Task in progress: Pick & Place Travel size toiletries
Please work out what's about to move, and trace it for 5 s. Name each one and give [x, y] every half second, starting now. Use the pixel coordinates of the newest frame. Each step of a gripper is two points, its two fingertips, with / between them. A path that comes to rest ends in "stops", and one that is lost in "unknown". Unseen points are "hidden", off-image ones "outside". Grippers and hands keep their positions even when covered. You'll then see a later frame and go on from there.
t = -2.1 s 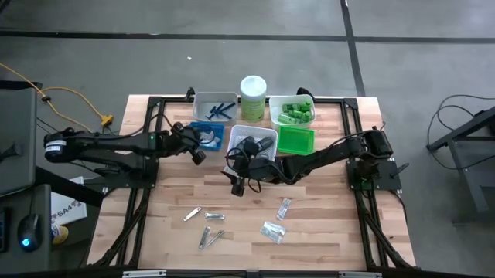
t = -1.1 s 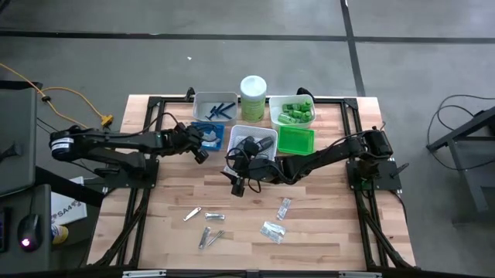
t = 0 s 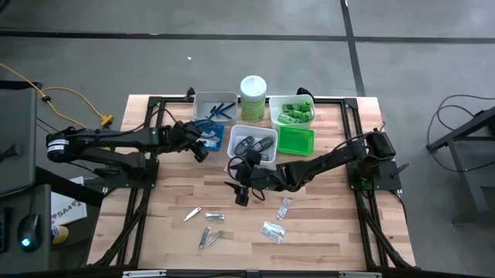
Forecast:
robot's left gripper: [201, 136]/[206, 141] [204, 153]/[207, 159] [203, 170]/[205, 177] [206, 177]/[207, 184] [203, 177]/[206, 182] [215, 173]/[218, 177] [223, 169]/[224, 175] [222, 168]/[223, 174] [222, 169]/[223, 175] [221, 171]/[222, 178] [221, 174]/[221, 180]
robot's right gripper: [225, 181]/[229, 168] [237, 196]/[240, 182] [247, 221]/[247, 207] [258, 214]/[258, 200] [262, 207]/[262, 194] [262, 192]/[267, 180] [255, 194]/[258, 182] [251, 184]/[249, 173] [244, 180]/[239, 172] [244, 179]/[239, 172] [244, 176]/[239, 171]

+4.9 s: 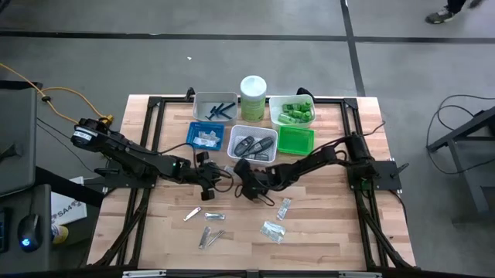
small clear sachet: [233, 171] [233, 171] [233, 172] [233, 176] [231, 177] [228, 177] [224, 174] [219, 165] [215, 154] [214, 142] [211, 138]
robot's left gripper: [221, 173]/[222, 179] [220, 174]/[221, 180] [220, 174]/[220, 180] [218, 176]/[217, 183] [228, 171]/[224, 185] [228, 170]/[225, 185] [226, 177]/[226, 178] [225, 174]/[225, 174] [210, 147]/[210, 147] [206, 141]/[206, 143] [204, 131]/[205, 140]
robot's right gripper: [245, 176]/[239, 171] [241, 175]/[236, 171] [242, 175]/[241, 175] [241, 178]/[241, 178] [240, 181]/[240, 181] [232, 181]/[232, 181] [232, 177]/[232, 177] [233, 177]/[232, 172] [246, 171]/[246, 156] [260, 172]/[261, 157] [279, 191]/[283, 178]

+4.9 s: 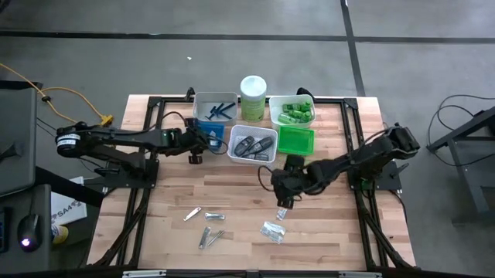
silvery sachet: [284, 208] [284, 208] [284, 208] [284, 208] [283, 208] [280, 212] [278, 215] [278, 215] [276, 211] [273, 194] [260, 175]
robot's left gripper: [204, 133]/[205, 142] [204, 129]/[205, 138] [205, 131]/[206, 140] [205, 131]/[206, 140] [205, 132]/[207, 141] [205, 132]/[207, 141] [205, 132]/[207, 141] [205, 132]/[207, 141] [206, 133]/[207, 141] [209, 133]/[211, 142] [223, 142]/[224, 153]
robot's right gripper: [277, 187]/[280, 174] [285, 197]/[292, 187] [285, 198]/[294, 192] [283, 202]/[292, 198] [284, 202]/[293, 199] [276, 205]/[285, 204] [279, 207]/[284, 206] [282, 206]/[282, 206] [280, 200]/[280, 200] [274, 183]/[274, 183] [261, 169]/[261, 169]

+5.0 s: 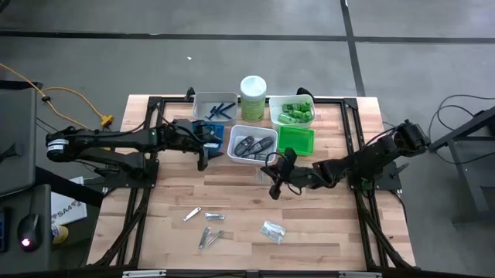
silvery sachet: [260, 175] [252, 161] [247, 157] [244, 155] [242, 155] [241, 155] [232, 145] [219, 140] [210, 138] stops
robot's left gripper: [223, 142]/[224, 153] [236, 147]/[236, 161] [243, 150]/[242, 164] [245, 149]/[243, 163] [244, 154]/[244, 159] [243, 157]/[243, 157] [237, 147]/[237, 147] [214, 132]/[214, 132] [203, 132]/[203, 133] [202, 129]/[205, 134] [204, 131]/[207, 136]
robot's right gripper: [261, 169]/[261, 169] [255, 159]/[255, 159] [251, 153]/[251, 153] [245, 153]/[245, 153] [244, 153]/[244, 153] [244, 157]/[244, 153] [248, 155]/[253, 140] [254, 160]/[259, 144] [254, 161]/[260, 145] [255, 167]/[260, 151] [263, 188]/[266, 172]

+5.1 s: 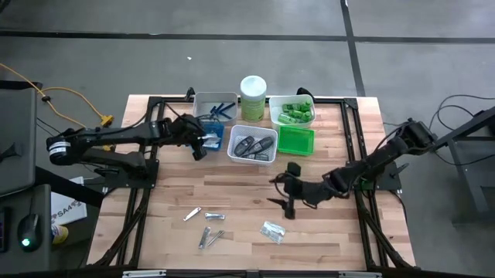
silvery sachet: [275, 228] [275, 228] [275, 228] [275, 228] [275, 228] [274, 228] [274, 227] [274, 226] [274, 220] [270, 213] [265, 204]
silvery sachet: [271, 235] [271, 235] [271, 235] [271, 235] [271, 235] [271, 235] [271, 235] [271, 234] [271, 230] [270, 227] [270, 225]
robot's left gripper: [206, 135]/[208, 139] [211, 149]/[212, 153] [207, 150]/[208, 154] stops
robot's right gripper: [266, 197]/[269, 181] [278, 226]/[276, 209] [282, 233]/[279, 219] [285, 233]/[280, 221] [285, 233]/[280, 222] [285, 231]/[279, 221] [285, 228]/[279, 222] [284, 227]/[281, 225] [283, 225]/[282, 225] [278, 220]/[278, 220] [274, 208]/[274, 208]

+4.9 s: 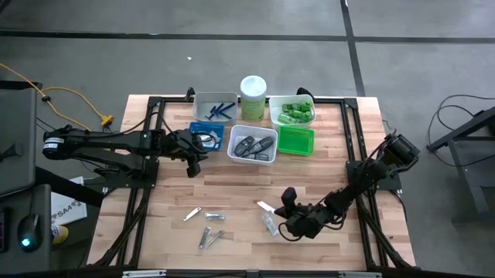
silvery sachet: [268, 208] [259, 194] [251, 180] [244, 178] [242, 176] [233, 162] [223, 146] [214, 133] [213, 135] [210, 137] [208, 137]
robot's left gripper: [207, 153]/[208, 157] [218, 157]/[217, 164] [233, 165]/[230, 181] [240, 167]/[236, 183] [239, 169]/[237, 180] [237, 175]/[237, 175] [225, 157]/[225, 157] [206, 136]/[206, 136] [205, 138]/[205, 139] [203, 132]/[205, 139] [198, 128]/[201, 135]
robot's right gripper: [275, 212]/[275, 212] [267, 198]/[267, 198] [258, 185]/[258, 185] [249, 179]/[249, 179] [247, 177]/[247, 177] [248, 178]/[248, 178] [260, 169]/[265, 156] [274, 169]/[281, 154] [276, 174]/[283, 160] [275, 184]/[280, 169] [276, 208]/[275, 192]

